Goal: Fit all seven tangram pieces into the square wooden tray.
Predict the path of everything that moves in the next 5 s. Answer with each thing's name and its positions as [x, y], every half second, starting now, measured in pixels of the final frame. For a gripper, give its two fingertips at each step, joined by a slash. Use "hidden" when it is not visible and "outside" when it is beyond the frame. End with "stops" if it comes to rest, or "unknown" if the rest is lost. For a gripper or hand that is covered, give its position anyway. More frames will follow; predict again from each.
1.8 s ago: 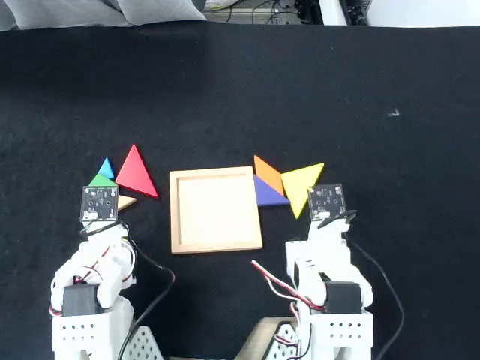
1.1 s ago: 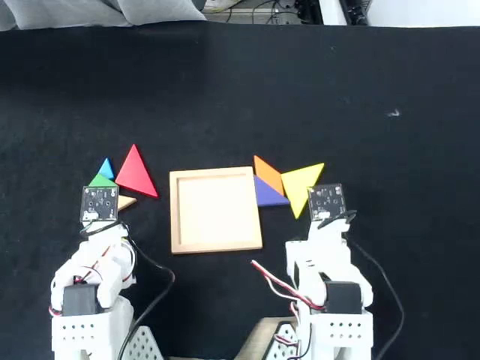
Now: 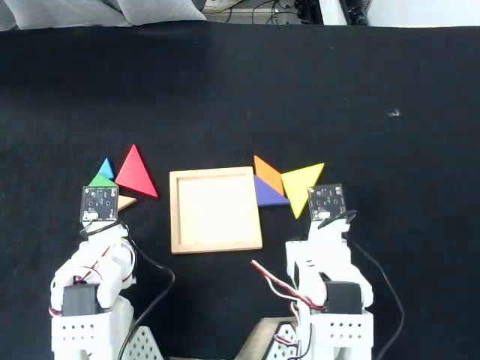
left gripper: [111, 229]/[117, 229] [111, 229]/[117, 229] [111, 229]/[117, 229] [111, 229]/[117, 229] [108, 217]/[117, 216] [105, 198]/[127, 195] [96, 189]/[124, 183] [97, 195]/[123, 190] [102, 202]/[128, 198] [107, 210]/[133, 207] [108, 212]/[134, 208]
right gripper: [321, 227]/[315, 228] [321, 227]/[315, 228] [321, 227]/[315, 228] [321, 227]/[315, 228] [321, 220]/[308, 222] [327, 198]/[307, 197] [324, 176]/[308, 174] [320, 167]/[305, 168] [318, 160]/[303, 163] [317, 152]/[300, 157] [321, 159]/[310, 165]

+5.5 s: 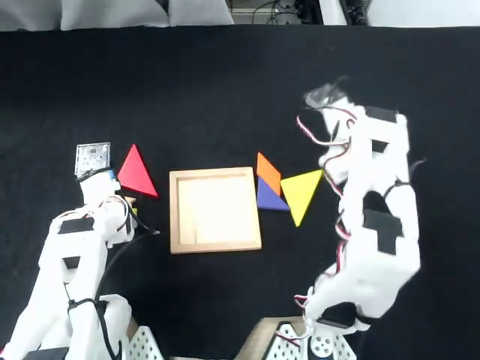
large yellow triangle: [300, 192] [303, 206] [307, 220] [306, 220] [306, 220] [306, 221] [307, 222] stops
right gripper: [326, 166]/[320, 172] [326, 180]/[322, 190] [325, 193]/[323, 209] [318, 200]/[314, 220] [313, 203]/[308, 227] [310, 204]/[305, 232] [306, 204]/[301, 235] [304, 204]/[299, 236] [304, 204]/[299, 236] [305, 205]/[300, 237] [306, 207]/[302, 239]

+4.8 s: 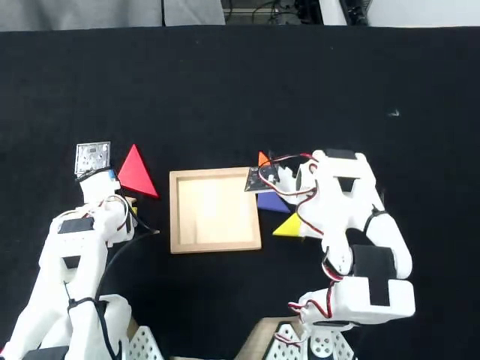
large yellow triangle: [306, 224] [306, 227] [307, 230] [307, 233] [267, 228] [227, 222] [212, 223] [212, 228] stops
right gripper: [306, 205]/[302, 238] [306, 209]/[303, 241] [307, 212]/[303, 244] [307, 215]/[304, 247] [266, 209]/[265, 241] [224, 203]/[227, 234] [208, 204]/[212, 235] [209, 209]/[213, 240] [209, 209]/[213, 243] [210, 207]/[213, 233] [210, 204]/[214, 220]

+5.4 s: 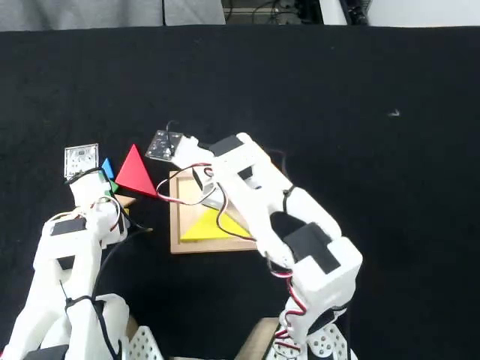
green square: [101, 189] [101, 189] [101, 189] [101, 189] [101, 189] [101, 190] [97, 193] [95, 196] hidden hidden [94, 197]
left gripper: [100, 215]/[127, 210] [100, 215]/[127, 210] [100, 215]/[127, 210] [102, 198]/[129, 190] [105, 180]/[132, 170] [107, 169]/[133, 154] [106, 180]/[133, 158] [108, 186]/[133, 158] [113, 183]/[135, 153] [116, 181]/[136, 151] [111, 186]/[139, 154]
right gripper: [211, 201]/[215, 210] [213, 205]/[217, 213] [218, 181]/[223, 193] [250, 187]/[244, 198] [282, 194]/[266, 202] [307, 200]/[283, 205] [307, 200]/[283, 205] [306, 200]/[283, 206] [303, 201]/[281, 208] stops

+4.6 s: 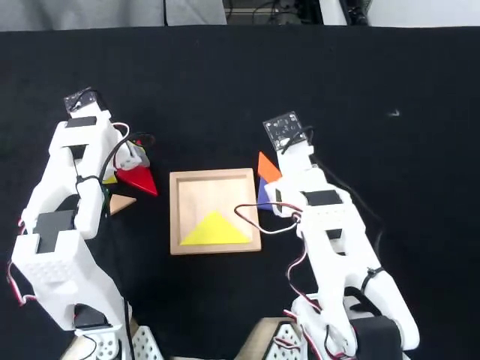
large yellow triangle: [215, 232] [215, 232] [215, 232] [215, 232] [215, 232] [215, 232] [218, 233] [229, 237] stops
large red triangle: [137, 171] [136, 172] [135, 172] [133, 173] [135, 169] [137, 165] [162, 169] [186, 177] [195, 179] [193, 182] [189, 184]
square wooden tray: [215, 211] [215, 211] [215, 211] [215, 211] [215, 211] [215, 211] [218, 212] [233, 216] stops
orange parallelogram: [270, 174] [270, 174] [270, 174] [270, 174] [270, 174] [270, 174] [272, 175] [286, 177] stops
medium purple triangle: [269, 199] [269, 199] [269, 199] [269, 199] [269, 199] [269, 199] [272, 199] [289, 210] [293, 213] stops
left gripper: [116, 181]/[137, 151] [110, 187]/[139, 155] [103, 186]/[131, 149] [109, 184]/[141, 155] [111, 176]/[137, 147] [113, 167]/[133, 139] [140, 165]/[162, 140] [166, 170]/[192, 146] [188, 170]/[210, 153] [188, 176]/[206, 163] [183, 184]/[198, 175]

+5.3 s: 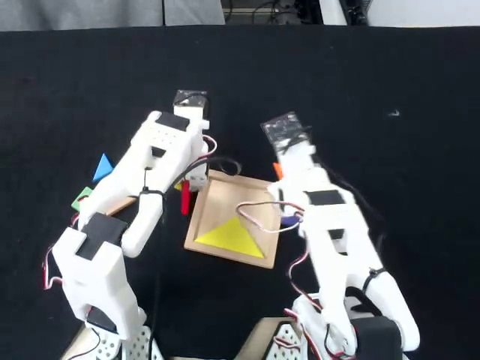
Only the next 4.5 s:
large red triangle: [187, 186] [194, 191] [200, 196] [199, 201] [203, 207] [208, 208] [211, 207] [215, 205] [221, 209] [219, 208]
left gripper: [180, 188]/[193, 182] [187, 194]/[200, 189] [193, 199]/[206, 196] [193, 201]/[205, 198] [196, 206]/[210, 204] [197, 209]/[214, 207] [194, 209]/[216, 209] [191, 210]/[218, 211] [180, 197]/[211, 197] [123, 198]/[159, 192]
right gripper: [301, 201]/[281, 209] [307, 209]/[285, 218] [311, 215]/[288, 224] [309, 215]/[287, 224] [309, 215]/[286, 225] [309, 215]/[286, 225] [309, 215]/[286, 225] [309, 215]/[286, 225] [307, 216]/[284, 226] [302, 216]/[280, 228]

